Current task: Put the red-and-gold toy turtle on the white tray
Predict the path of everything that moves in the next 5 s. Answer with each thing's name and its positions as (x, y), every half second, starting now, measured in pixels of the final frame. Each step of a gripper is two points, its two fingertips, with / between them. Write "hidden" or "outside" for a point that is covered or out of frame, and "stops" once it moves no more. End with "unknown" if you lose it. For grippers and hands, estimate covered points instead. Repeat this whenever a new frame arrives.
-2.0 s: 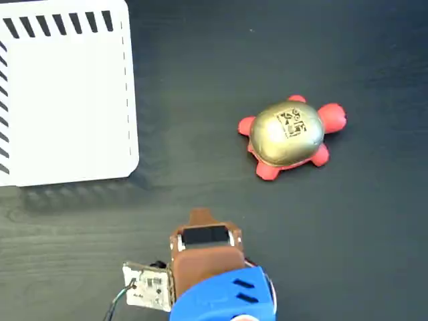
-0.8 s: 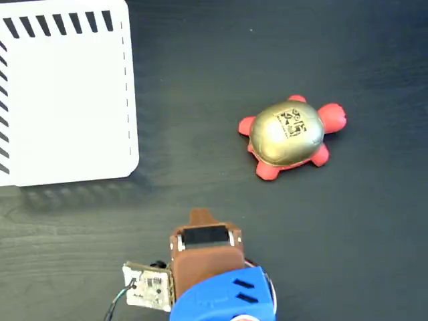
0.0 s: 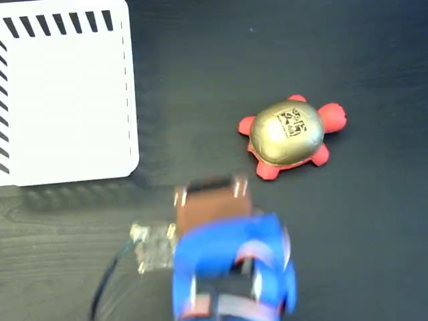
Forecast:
red-and-gold toy turtle: (291, 136) (291, 136) (291, 136) (291, 136) (291, 136) (291, 136) (291, 136) (291, 136) (291, 136) (292, 136) (281, 118)
brown robot gripper: (213, 202)/(214, 209) (265, 151)/(268, 158) (285, 141)/(289, 150) (293, 121)/(309, 156) (282, 103)/(308, 163) (277, 98)/(306, 166) (272, 99)/(301, 168) (271, 101)/(300, 168) (273, 108)/(297, 165) (274, 112)/(296, 162) (267, 92)/(285, 144)

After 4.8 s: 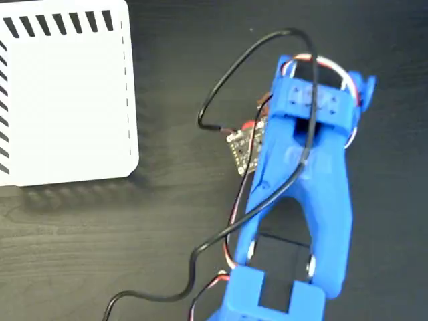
red-and-gold toy turtle: (293, 136) (264, 91) (191, 68) (97, 64) (52, 63) (51, 63) (57, 71) (70, 82) stops
brown robot gripper: (276, 112)/(298, 161) (254, 63)/(266, 117) (178, 40)/(195, 95) (80, 39)/(104, 90) (34, 40)/(60, 87) (29, 29)/(59, 85) (23, 12)/(59, 85) (22, 11)/(59, 86) (32, 18)/(64, 83) (70, 26)/(92, 70) (130, 38)/(142, 69)

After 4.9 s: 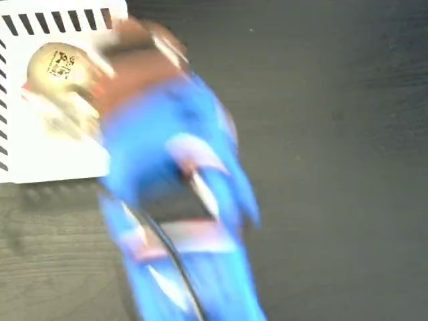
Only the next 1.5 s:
brown robot gripper: (123, 20)/(136, 54) (150, 88)/(159, 111) (176, 155)/(181, 169) (197, 209)/(199, 215)

